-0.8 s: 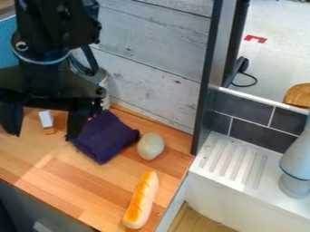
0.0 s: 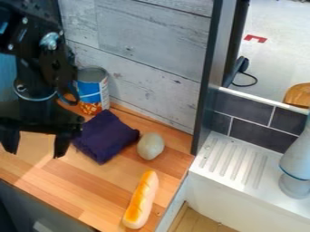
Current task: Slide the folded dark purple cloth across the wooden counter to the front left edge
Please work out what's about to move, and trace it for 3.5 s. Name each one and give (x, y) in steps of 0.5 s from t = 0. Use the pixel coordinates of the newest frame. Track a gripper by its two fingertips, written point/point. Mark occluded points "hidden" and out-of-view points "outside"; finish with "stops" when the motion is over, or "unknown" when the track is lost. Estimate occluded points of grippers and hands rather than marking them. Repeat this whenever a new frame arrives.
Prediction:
folded dark purple cloth: (103, 136) (103, 136) (103, 136) (103, 136) (100, 140) (89, 151) (68, 166) (50, 180)
black robot gripper: (14, 154)/(57, 157) (43, 140)/(73, 145) (65, 130)/(92, 129) (76, 132)/(103, 134) (80, 137)/(108, 143) (69, 150)/(98, 156) (46, 164)/(77, 170) (28, 178)/(60, 184)

